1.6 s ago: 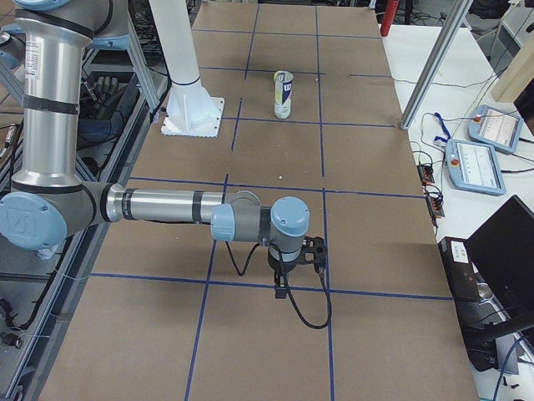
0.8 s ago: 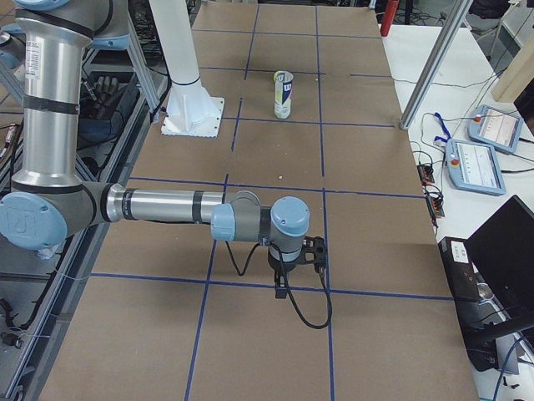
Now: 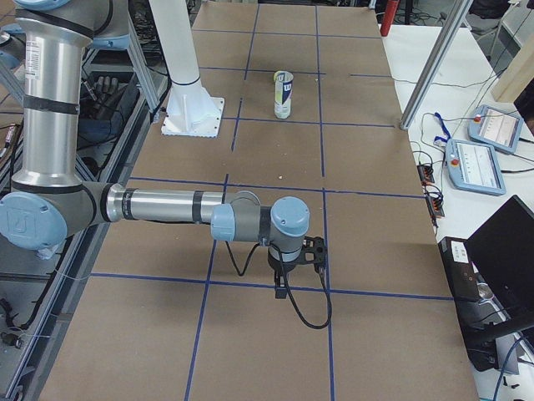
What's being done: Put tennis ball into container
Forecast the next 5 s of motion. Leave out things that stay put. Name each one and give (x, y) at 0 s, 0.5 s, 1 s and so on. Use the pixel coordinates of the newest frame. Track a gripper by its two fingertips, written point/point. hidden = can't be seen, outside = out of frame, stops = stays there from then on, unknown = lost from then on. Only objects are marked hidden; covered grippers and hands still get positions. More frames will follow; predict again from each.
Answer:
yellow tennis ball: (279, 78) (279, 78) (279, 78) (279, 78) (279, 78) (279, 78) (279, 78) (281, 68) (283, 54) (284, 49) (284, 48)
robot's left gripper: outside (311, 24)/(309, 31) (300, 50)/(299, 58) (287, 66)/(287, 74) (282, 72)/(283, 81) (280, 75)/(280, 85) (279, 77)/(279, 87) (279, 78)/(279, 85) (281, 60)/(282, 66) (280, 42)/(281, 48) (280, 46)/(283, 52)

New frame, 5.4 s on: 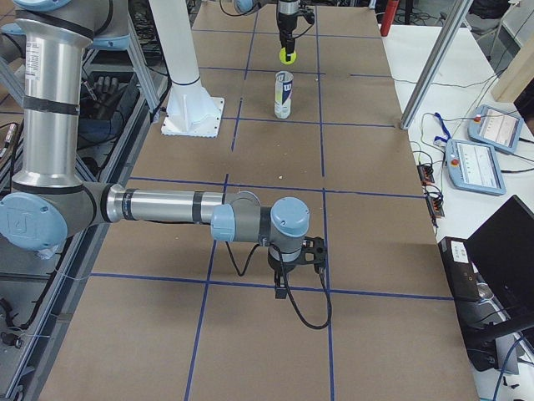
yellow tennis ball: (287, 56) (286, 65) (285, 75) (284, 79) stops
robot's left gripper: (284, 58)/(288, 64) (283, 67)/(286, 74) (282, 68)/(285, 76) (282, 64)/(285, 74) (288, 51)/(288, 60) (307, 27)/(304, 35) (316, 4)/(314, 13) outside/(303, 6) (293, 2)/(291, 8) outside/(290, 2) outside

